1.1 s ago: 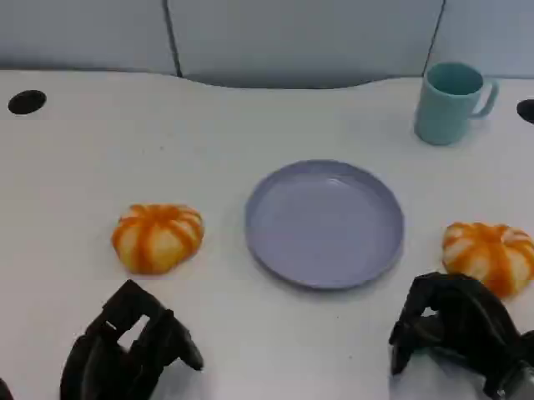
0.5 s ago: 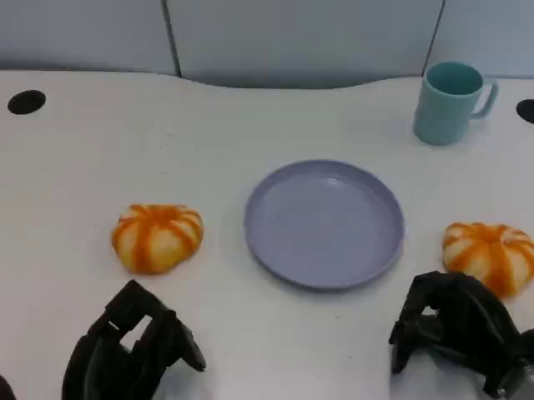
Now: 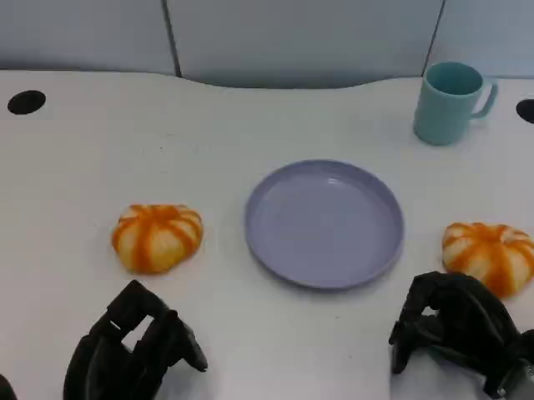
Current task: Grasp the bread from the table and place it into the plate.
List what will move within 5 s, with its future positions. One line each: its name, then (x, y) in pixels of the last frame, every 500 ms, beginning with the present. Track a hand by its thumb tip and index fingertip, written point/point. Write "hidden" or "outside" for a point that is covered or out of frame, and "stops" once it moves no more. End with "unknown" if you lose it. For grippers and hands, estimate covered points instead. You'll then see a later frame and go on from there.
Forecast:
orange striped bread roll: (158, 238) (158, 238) (158, 238) (158, 238) (158, 237) (158, 236) (160, 236) (164, 236) (176, 216) (191, 191) (265, 173)
left robot hand: (205, 369)/(174, 319) (199, 321)/(194, 260) (185, 298)/(197, 223) (165, 291)/(186, 200) (154, 285)/(178, 191) (154, 278)/(172, 204) (157, 273)/(171, 209) (160, 269)/(172, 209) (176, 249)/(182, 192) (195, 225)/(195, 170) (257, 209)/(270, 153)
right robot hand: (395, 372)/(392, 342) (393, 370)/(390, 340) (388, 368)/(386, 339) (383, 367)/(381, 337) (380, 367)/(378, 336) (380, 367)/(377, 336) (380, 369)/(378, 338) (382, 373)/(379, 341) stops

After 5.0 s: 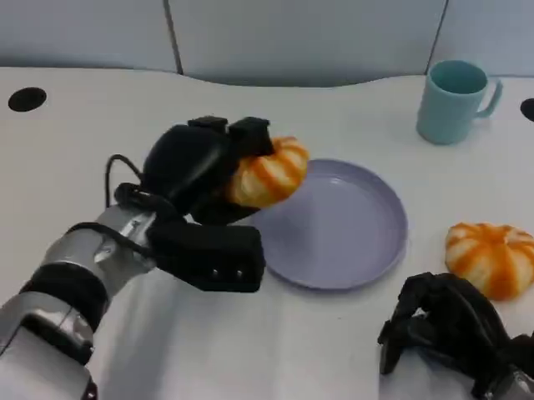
orange striped bread roll: (265, 173) (314, 187) (324, 195) (325, 192) (328, 181) (321, 191) (313, 201) (308, 208) stops
left robot hand: (257, 209)/(270, 153) (299, 222)/(319, 168) (309, 230)/(331, 181) (307, 235)/(332, 185) (311, 232)/(337, 174) (312, 232)/(331, 181) (312, 231)/(325, 188) (316, 228)/(327, 185) (306, 223)/(313, 172) (269, 221)/(258, 168) (222, 274)/(196, 220)
right robot hand: (385, 373)/(380, 341) (379, 376)/(376, 344) (376, 382)/(373, 349) (375, 383)/(372, 350) (376, 383)/(372, 350) (376, 383)/(373, 350) (376, 382)/(373, 349) (376, 382)/(373, 349) (378, 379)/(374, 347) (382, 373)/(378, 341) (384, 371)/(380, 339)

